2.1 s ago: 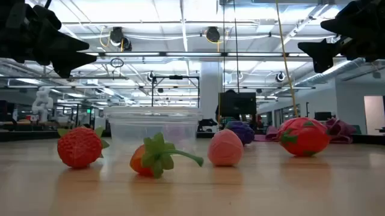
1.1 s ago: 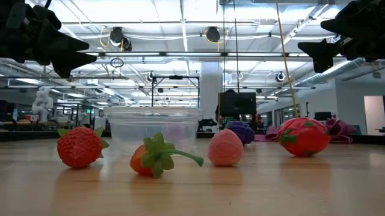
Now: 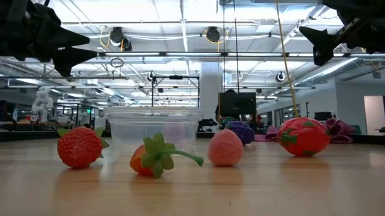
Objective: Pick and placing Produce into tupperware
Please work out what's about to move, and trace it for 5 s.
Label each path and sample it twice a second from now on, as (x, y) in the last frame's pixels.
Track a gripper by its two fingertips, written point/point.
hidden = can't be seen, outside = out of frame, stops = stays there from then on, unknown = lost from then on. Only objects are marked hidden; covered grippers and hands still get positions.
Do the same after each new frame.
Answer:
robot's left gripper: (98, 55)/(90, 42) (98, 54)/(90, 39) (100, 41)/(94, 27) (133, 4)/outside (165, 42)/(170, 38) (166, 83)/(172, 83) (173, 81)/(181, 80) (171, 84)/(181, 83) (164, 104)/(178, 106) (166, 116)/(182, 118) (167, 117)/(183, 119)
robot's right gripper: (323, 0)/(300, 27) (323, 0)/(300, 27) (323, 0)/(300, 27) outside/(308, 1) outside/(302, 15) outside/(301, 22) stops

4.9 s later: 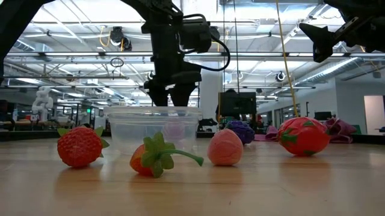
robot's left gripper: (167, 117)/(183, 119) (170, 118)/(187, 118) (163, 130)/(179, 133) (167, 133)/(183, 136) (167, 133)/(182, 136) (169, 133)/(180, 136) (171, 133)/(181, 135) (173, 126)/(183, 128) (166, 127)/(176, 129) stops

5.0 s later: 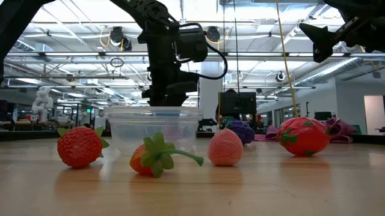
purple striped toy onion: (170, 132) (172, 126) (175, 103) (176, 75) (172, 72) (166, 94) (158, 110) (157, 122) (159, 126) (162, 130) (164, 130)
robot's left gripper: (168, 127)/(175, 129) (168, 126)/(175, 127) (171, 103)/(178, 102) (173, 74)/(180, 68) (165, 64)/(171, 55) (155, 95)/(160, 93) (155, 104)/(160, 103) (153, 121)/(159, 122) (154, 122)/(160, 121) (155, 121)/(163, 121) (155, 92)/(162, 88)

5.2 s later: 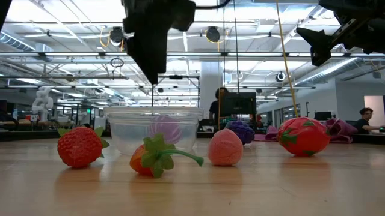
robot's left gripper: (156, 83)/(162, 73) (179, 78)/(186, 70) (165, 56)/(171, 47) (124, 30)/(127, 21) (100, 34)/(103, 31) (87, 20)/(91, 15) (71, 43)/(74, 42) (71, 44)/(75, 42) (75, 43)/(79, 41) stops
robot's right gripper: (319, 2)/(297, 29) (319, 1)/(297, 27) outside/(299, 11) outside (254, 3)/(245, 22) (243, 40)/(238, 54) (239, 83)/(234, 91) (242, 83)/(232, 88) (228, 75)/(220, 80) (227, 77)/(221, 83) (230, 86)/(225, 90)

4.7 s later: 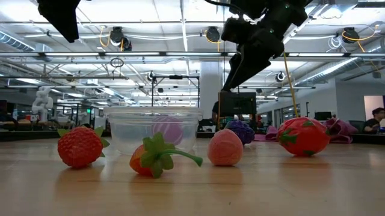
robot's left gripper: (73, 43)/(77, 40) (75, 43)/(79, 40) (76, 43)/(79, 40) (75, 43)/(79, 40) (79, 42)/(83, 38) (79, 42)/(83, 38) (79, 42)/(83, 38) (80, 42)/(83, 38) (81, 42)/(84, 37) stops
robot's right gripper: (229, 85)/(224, 89) (230, 89)/(226, 90) (238, 91)/(229, 90) (237, 90)/(228, 89) (236, 89)/(230, 90) (240, 92)/(233, 92) (241, 94)/(234, 93) (240, 92)/(235, 93) (247, 97)/(243, 98) (249, 98)/(246, 99) (251, 107)/(247, 107)

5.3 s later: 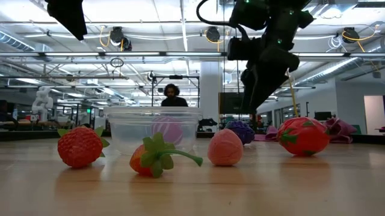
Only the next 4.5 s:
dark purple toy grapes: (239, 133) (239, 133) (239, 133) (239, 133) (239, 133) (239, 133) (239, 129) (229, 105) (202, 65) (180, 46)
robot's right gripper: (249, 108)/(243, 110) (244, 116)/(237, 117) (242, 127)/(235, 126) (239, 125)/(232, 125) (240, 142)/(233, 139) (239, 142)/(232, 139) (237, 140)/(232, 138) (224, 111)/(220, 112) (193, 64)/(190, 70) (170, 38)/(167, 49)

